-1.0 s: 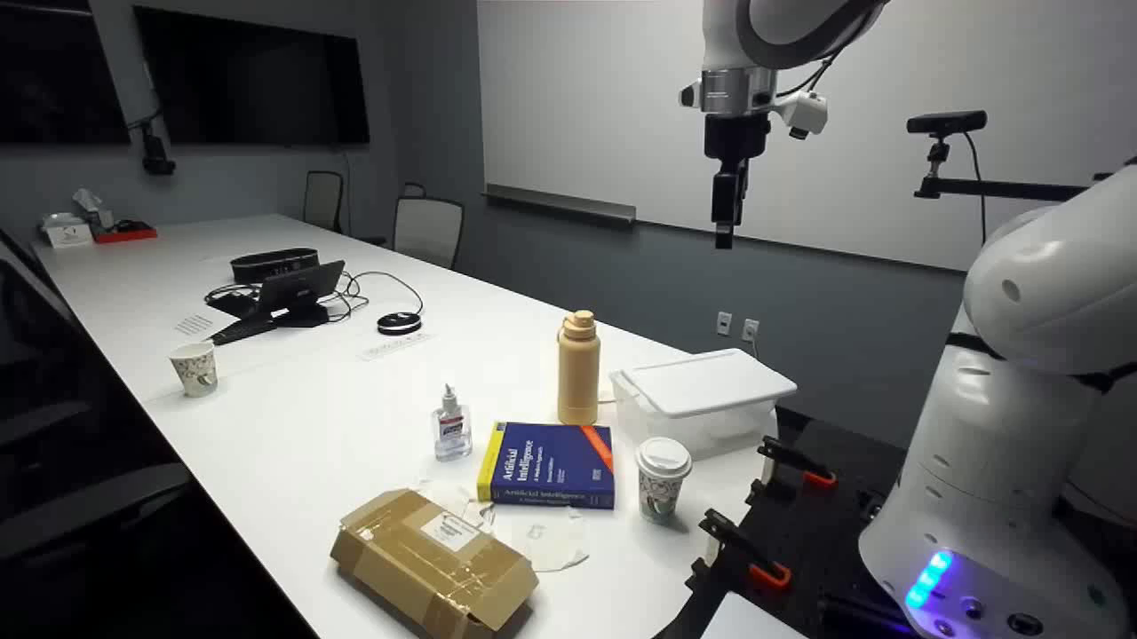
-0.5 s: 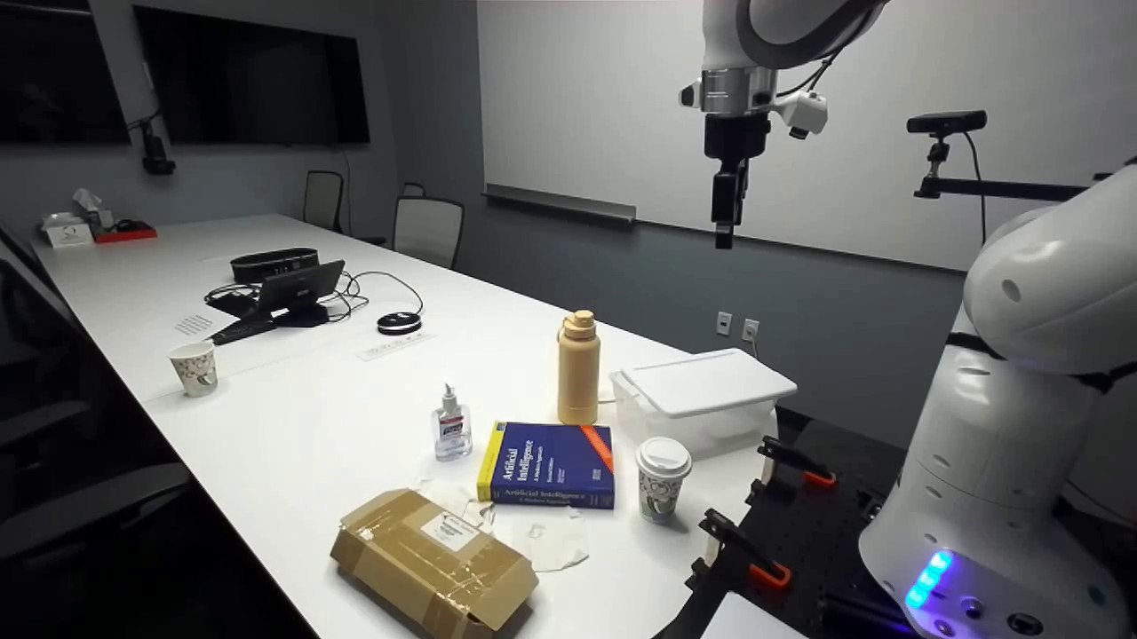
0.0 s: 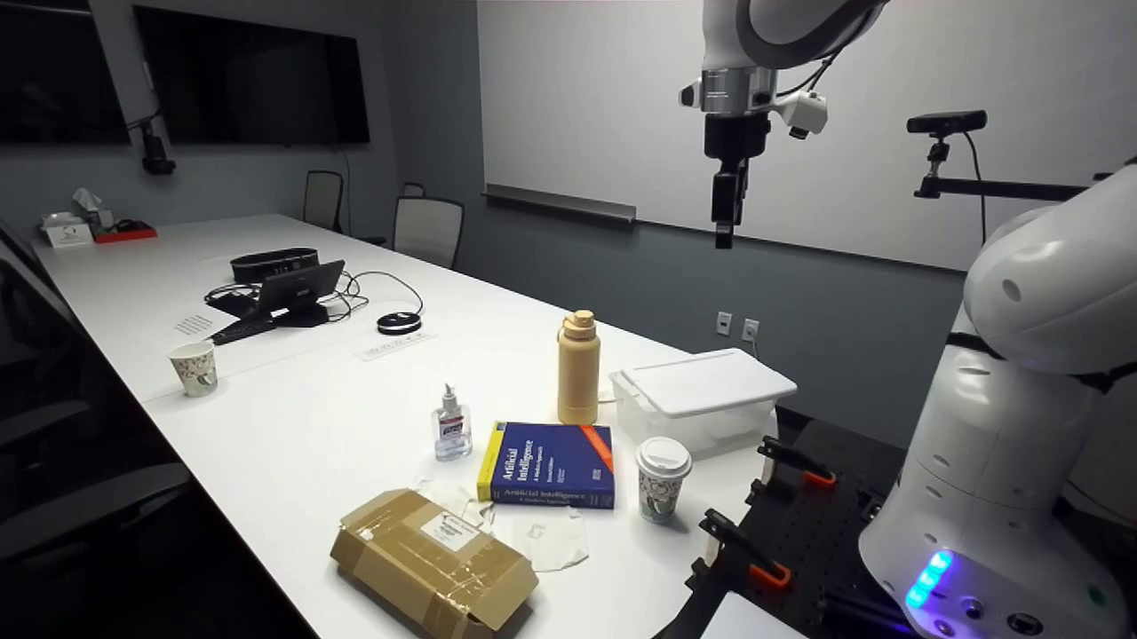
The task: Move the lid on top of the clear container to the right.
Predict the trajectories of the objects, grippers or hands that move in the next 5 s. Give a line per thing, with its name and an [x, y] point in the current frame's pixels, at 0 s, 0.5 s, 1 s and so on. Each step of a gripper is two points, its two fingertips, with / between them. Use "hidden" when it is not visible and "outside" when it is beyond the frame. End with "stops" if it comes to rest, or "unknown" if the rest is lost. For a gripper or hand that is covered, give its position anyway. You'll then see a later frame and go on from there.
white plastic lid: [707, 380] [707, 380] [707, 380] [707, 380] [707, 380] [707, 380] [707, 380] [707, 380] [712, 380] [730, 377] [747, 375]
gripper: [730, 225]/[722, 247] [730, 225]/[722, 247] [730, 229]/[718, 251] [694, 266]/[663, 282] [672, 312]/[636, 325] [674, 348]/[636, 359] [676, 373]/[638, 382] [674, 380]/[636, 389] [678, 386]/[640, 396] [695, 377]/[657, 387] [711, 378]/[673, 386]

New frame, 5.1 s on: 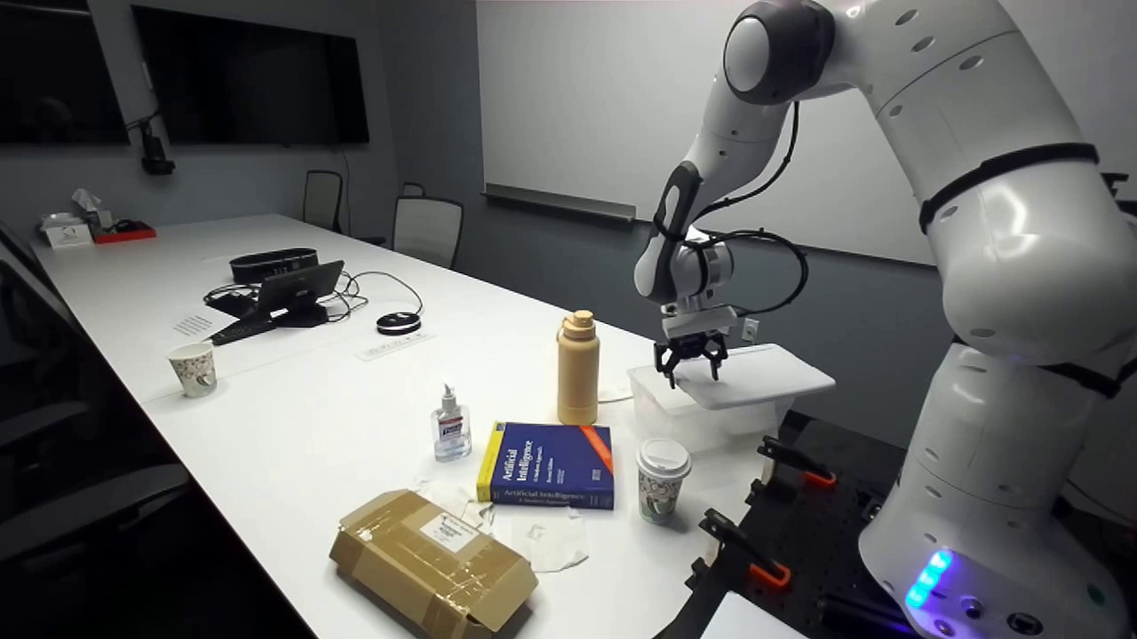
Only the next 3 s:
white plastic lid: [750, 375] [765, 373] [773, 373] stops
clear plastic container: [712, 405] [727, 401] [734, 400] stops
gripper: [714, 378]/[675, 386] [728, 374]/[689, 381] [736, 370]/[697, 377] [742, 368]/[703, 375] [731, 364]/[692, 371] [693, 332]/[653, 339] [669, 276]/[626, 287]

